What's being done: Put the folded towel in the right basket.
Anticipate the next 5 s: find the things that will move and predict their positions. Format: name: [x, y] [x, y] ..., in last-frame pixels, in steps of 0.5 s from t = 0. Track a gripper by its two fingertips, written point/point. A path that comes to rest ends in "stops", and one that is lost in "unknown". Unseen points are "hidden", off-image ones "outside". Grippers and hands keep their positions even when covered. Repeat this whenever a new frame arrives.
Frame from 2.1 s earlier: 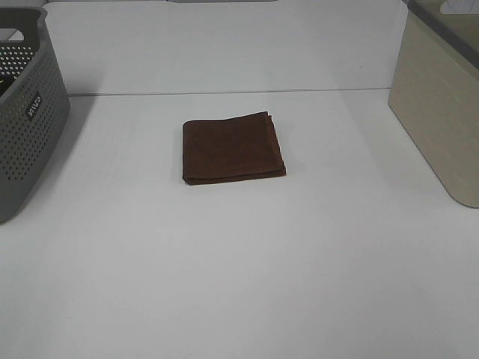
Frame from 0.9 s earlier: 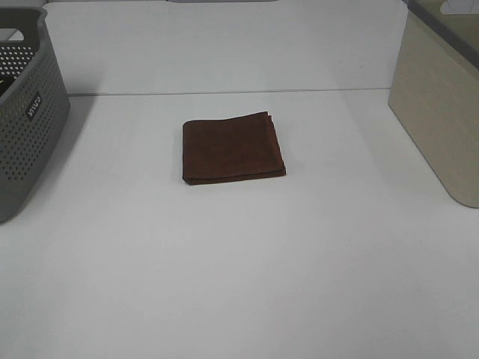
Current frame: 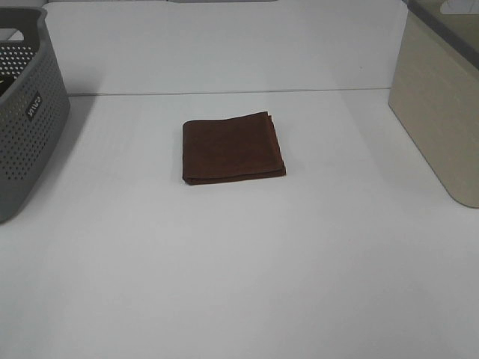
black robot gripper: outside outside outside outside outside outside [341, 43]/[387, 51] [289, 109]/[326, 119] [273, 123]/[306, 135] [249, 131]/[284, 140] [248, 130]/[262, 131]

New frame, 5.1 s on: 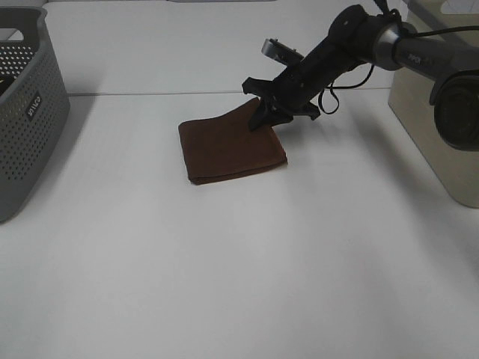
folded brown towel: [231, 144] [259, 94] [328, 8] hidden hidden hidden hidden hidden hidden hidden hidden
black robot gripper: [251, 129]/[257, 128] [255, 75]/[260, 74] outside outside outside outside outside outside outside outside outside

